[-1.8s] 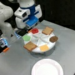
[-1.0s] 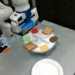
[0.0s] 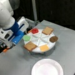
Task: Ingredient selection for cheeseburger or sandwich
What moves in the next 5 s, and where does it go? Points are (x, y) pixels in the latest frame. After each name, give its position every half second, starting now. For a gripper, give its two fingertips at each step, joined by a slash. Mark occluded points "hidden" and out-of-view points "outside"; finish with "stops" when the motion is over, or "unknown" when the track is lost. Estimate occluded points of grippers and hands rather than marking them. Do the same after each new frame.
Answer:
gripper: (18, 43)/(25, 35) (19, 47)/(24, 38) (22, 48)/(26, 38) (23, 50)/(26, 40) (25, 52)/(28, 42) (26, 52)/(28, 43) (26, 51)/(29, 42) (27, 51)/(29, 41) (27, 51)/(29, 42) (28, 51)/(29, 42) (28, 50)/(29, 41)

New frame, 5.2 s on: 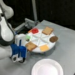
brown bread slice: (30, 46) (30, 46) (30, 45) (28, 43) (32, 47) (35, 51) (39, 57) (44, 63) (48, 68) (49, 71) (50, 72)
gripper: (28, 50)/(29, 41) (28, 49)/(29, 42) (28, 45)/(28, 44) (26, 43)/(26, 42) (21, 45)/(21, 44) (31, 51)/(32, 49) (39, 58)/(40, 56) (43, 63)/(43, 62) (45, 68)/(46, 67) (48, 71)/(49, 70) (48, 71)/(48, 70)

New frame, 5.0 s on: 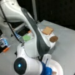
brown bread slice: (50, 72) (48, 71) (48, 70) (48, 70) (48, 71) (49, 70) stops
gripper: (48, 71)/(48, 70) (46, 71)/(47, 69) (46, 69)/(47, 68) (46, 69)/(47, 68) (46, 71)/(47, 66) outside/(47, 64) (42, 74)/(46, 62) (40, 69)/(45, 57) (36, 55)/(43, 45) (34, 42)/(42, 35) (32, 33)/(39, 28)

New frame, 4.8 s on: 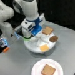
brown bread slice: (48, 31) (48, 31) (48, 31) (48, 31) (48, 31) (48, 31) (48, 31) (48, 31) (47, 31) (45, 31) (40, 31)
green lettuce leaf: (27, 38) (27, 38) (27, 38) (27, 38) (27, 38) (27, 38) (27, 38) (27, 38) (26, 38) (27, 40) (28, 43)
brown burger patty: (54, 39) (54, 39) (54, 39) (54, 39) (54, 39) (54, 39) (54, 39) (54, 39) (54, 39) (52, 37) (50, 34)
yellow cheese slice: (44, 48) (44, 48) (44, 48) (44, 48) (44, 48) (44, 48) (44, 48) (44, 48) (45, 48) (47, 46) (50, 43)
gripper: (32, 36)/(39, 30) (33, 32)/(39, 27) (36, 35)/(42, 30) (37, 38)/(43, 32) (36, 38)/(42, 33) (36, 40)/(42, 34) (37, 40)/(42, 35) (37, 41)/(43, 36) (37, 42)/(42, 36) (38, 43)/(41, 37) (40, 43)/(40, 37)

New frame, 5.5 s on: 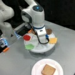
brown bread slice: (36, 30) (34, 31) (35, 31) (35, 31) stops
green lettuce leaf: (30, 47) (31, 48) (31, 47) (30, 47) stops
brown burger patty: (48, 32) (47, 31) (47, 31) (48, 31) stops
gripper: (41, 43)/(38, 37) (41, 43)/(38, 37) (41, 43)/(38, 37) (38, 39)/(37, 33) (37, 36)/(37, 30) (30, 32)/(35, 26) (23, 37)/(30, 30) (19, 42)/(26, 35) (18, 46)/(24, 38) (20, 49)/(25, 40) (23, 50)/(27, 41)

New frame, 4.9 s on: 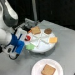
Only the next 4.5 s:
gripper: (23, 50)/(27, 41) (24, 50)/(28, 41) (24, 51)/(28, 42) (25, 50)/(28, 41) (26, 51)/(29, 42) (26, 52)/(29, 42) (27, 52)/(30, 43) (27, 52)/(30, 43) (27, 51)/(30, 43) (29, 48)/(30, 45)

